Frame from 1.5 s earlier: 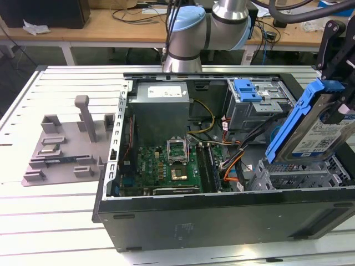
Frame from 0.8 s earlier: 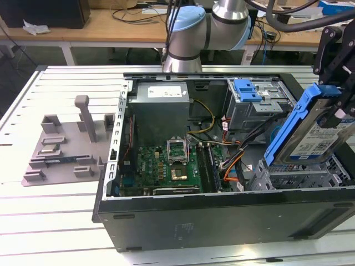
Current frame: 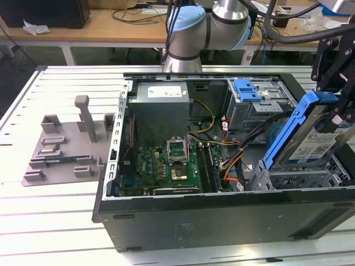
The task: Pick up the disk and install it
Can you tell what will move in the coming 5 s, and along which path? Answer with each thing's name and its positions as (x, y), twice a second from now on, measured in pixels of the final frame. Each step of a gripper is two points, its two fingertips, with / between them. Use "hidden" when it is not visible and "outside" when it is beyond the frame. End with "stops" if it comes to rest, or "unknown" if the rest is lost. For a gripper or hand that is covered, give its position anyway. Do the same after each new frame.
hard disk in blue caddy: (312, 133) (311, 135) (309, 137) (308, 139) (307, 141) (306, 143) (305, 145) (304, 147) (301, 153) (297, 160) (293, 166)
gripper: (314, 117)/(324, 130) (312, 120)/(321, 134) (308, 120)/(317, 134) (306, 121)/(315, 135) (301, 126)/(310, 140) (298, 130)/(307, 143) (297, 132)/(305, 146) (296, 134)/(304, 147) (296, 134)/(304, 148) (294, 130)/(306, 151) (298, 139)/(301, 143)

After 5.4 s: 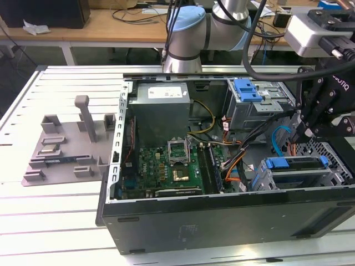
gripper: (299, 141)/(300, 141) (299, 141)/(299, 141) (305, 136)/(306, 136) (308, 130)/(308, 130) (314, 129)/(314, 130) (312, 127)/(312, 127) (309, 126)/(310, 127) (309, 127)/(309, 127) (308, 125)/(311, 130) (306, 125)/(311, 133) (304, 128)/(309, 135)

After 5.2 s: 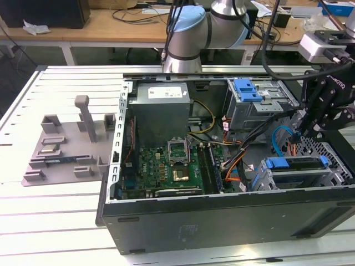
gripper: (304, 128)/(309, 136) (304, 128)/(309, 136) (305, 131)/(307, 134) (306, 133)/(307, 135) (309, 141)/(311, 144) (312, 147)/(314, 150) (312, 148)/(314, 151) (312, 148)/(314, 151) (310, 150)/(312, 153) (309, 151)/(311, 154) (309, 153)/(311, 156)

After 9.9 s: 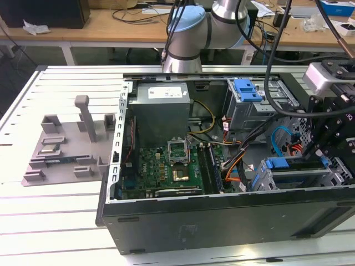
gripper: (309, 155)/(310, 158) (308, 156)/(310, 159) (307, 156)/(309, 159) (315, 143)/(319, 150) (322, 139)/(323, 139) (324, 137)/(324, 137) (323, 135)/(325, 138) (319, 130)/(325, 139) (309, 129)/(315, 138) (298, 133)/(304, 141) (295, 134)/(301, 143)

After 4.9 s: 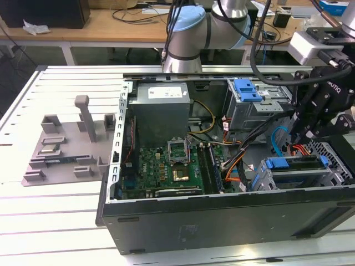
blue SATA cable: (282, 139) (282, 139) (283, 140) (283, 141) (284, 142) (285, 144) stops
gripper: (295, 134)/(301, 143) (295, 134)/(301, 143) (297, 137)/(298, 140) (298, 140)/(300, 142) (300, 144)/(302, 147) (301, 148)/(302, 151) (301, 151)/(303, 154) (301, 153)/(303, 155) stops

